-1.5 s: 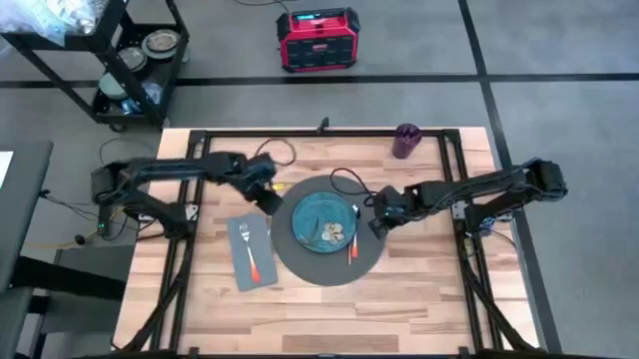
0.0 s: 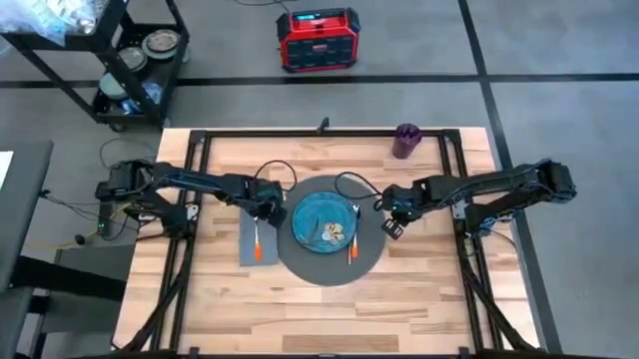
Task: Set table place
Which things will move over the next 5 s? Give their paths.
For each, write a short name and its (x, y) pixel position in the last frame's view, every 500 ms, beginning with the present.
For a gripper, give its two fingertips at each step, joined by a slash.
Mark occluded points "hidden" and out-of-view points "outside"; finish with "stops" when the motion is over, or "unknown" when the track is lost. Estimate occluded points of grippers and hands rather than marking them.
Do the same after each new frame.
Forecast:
purple cup: (405, 141) (405, 141) (405, 141) (405, 141) (405, 141) (405, 141) (405, 141) (406, 142) (408, 152) (402, 187) (400, 197)
left gripper: (270, 219)/(266, 221) (266, 215)/(262, 217) (263, 211)/(259, 213) (255, 227)/(251, 228) (250, 238)/(246, 239) (265, 212)/(261, 212) (294, 163)/(292, 158) (293, 160)/(294, 151) (294, 165)/(295, 156) stops
right gripper: (390, 222)/(390, 215) (391, 216)/(391, 209) (391, 209)/(391, 202) (391, 207)/(391, 200) (394, 203)/(394, 196) (398, 179)/(402, 172) (400, 145)/(411, 136) (399, 146)/(413, 140) (400, 157)/(414, 150) (395, 193)/(408, 183) (393, 204)/(405, 193)

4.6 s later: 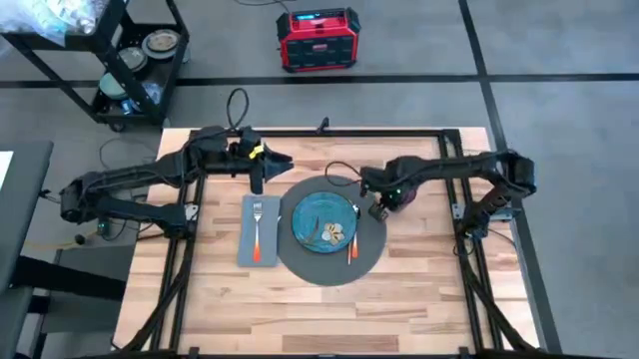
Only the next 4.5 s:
left gripper: (294, 166)/(293, 158) (294, 167)/(293, 160) (291, 168)/(290, 160) (241, 165)/(238, 158) (238, 180)/(236, 175) (248, 183)/(246, 178) stops
right gripper: (394, 200)/(406, 189) (392, 204)/(404, 193) (392, 205)/(403, 191) (399, 181)/(398, 176) (404, 187)/(404, 182) (393, 207)/(394, 203) (394, 223)/(395, 219) (394, 236)/(395, 232) stops

